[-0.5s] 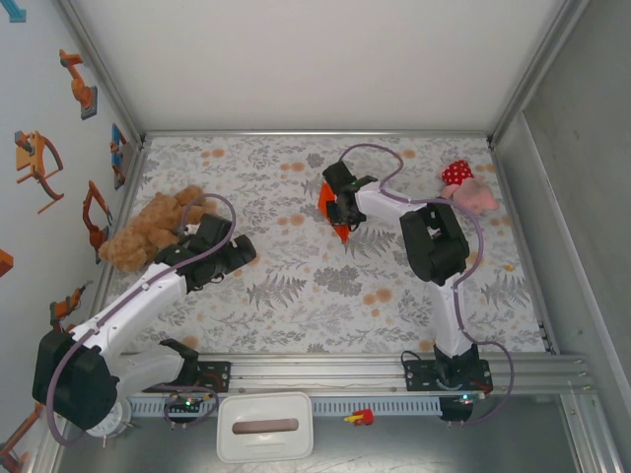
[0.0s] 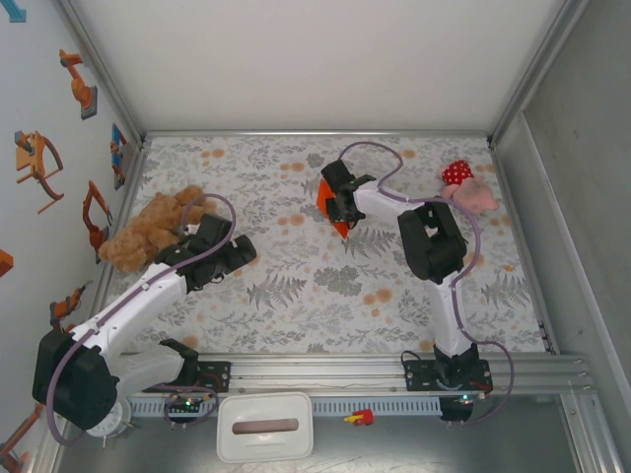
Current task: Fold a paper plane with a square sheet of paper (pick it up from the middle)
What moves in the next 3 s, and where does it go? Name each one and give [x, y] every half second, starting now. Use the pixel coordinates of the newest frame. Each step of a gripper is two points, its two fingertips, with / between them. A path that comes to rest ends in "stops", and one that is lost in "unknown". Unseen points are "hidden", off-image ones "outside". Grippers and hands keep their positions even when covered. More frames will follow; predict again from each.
robot's left gripper: [214, 265]/[245, 250] [209, 258]/[241, 243] [170, 240]/[205, 226] [153, 241]/[189, 230] [179, 228]/[212, 227] [180, 219]/[212, 219] [178, 218]/[210, 217]
robot's right gripper: [337, 216]/[346, 216] [337, 204]/[349, 204] [392, 196]/[430, 200] [451, 226]/[485, 239] [434, 225]/[468, 232] [430, 220]/[464, 226] [433, 218]/[467, 225]

